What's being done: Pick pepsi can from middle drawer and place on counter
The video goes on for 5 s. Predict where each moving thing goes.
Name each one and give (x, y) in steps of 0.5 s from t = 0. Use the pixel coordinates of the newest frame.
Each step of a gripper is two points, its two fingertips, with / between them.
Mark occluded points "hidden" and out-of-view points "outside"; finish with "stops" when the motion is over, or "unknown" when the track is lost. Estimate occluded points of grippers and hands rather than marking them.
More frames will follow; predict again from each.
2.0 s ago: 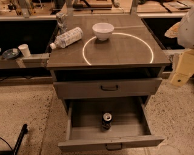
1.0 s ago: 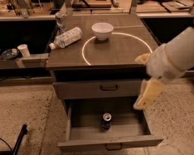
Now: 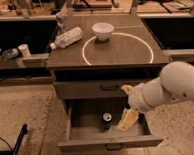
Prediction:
dark blue Pepsi can: (107, 121) (107, 121) (107, 121) (107, 121) (107, 121) (107, 121) (107, 121) (106, 121) (105, 120) (112, 119) (122, 112)
robot gripper: (122, 87)/(117, 129) (119, 98)/(114, 134) (116, 104)/(112, 138) (112, 107)/(108, 131) (107, 109)/(104, 125) (108, 109)/(105, 125) (112, 103)/(105, 131) (106, 109)/(102, 124) (104, 110)/(102, 120) (109, 108)/(107, 118) (116, 101)/(115, 112)

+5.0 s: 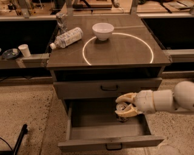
dark blue Pepsi can: (122, 112) (134, 93) (139, 78) (142, 70) (145, 63) (147, 57) (146, 55) (141, 46) (137, 42) (135, 41) (132, 43)
robot gripper: (116, 101)/(115, 112) (125, 82)/(126, 91) (130, 66)/(131, 74) (134, 57)/(136, 65) (138, 48)/(140, 56) (141, 41)/(143, 49) (142, 37)/(143, 45) (138, 28)/(137, 35) (136, 24)/(133, 30) (136, 24)/(131, 29) (141, 22)/(128, 32)

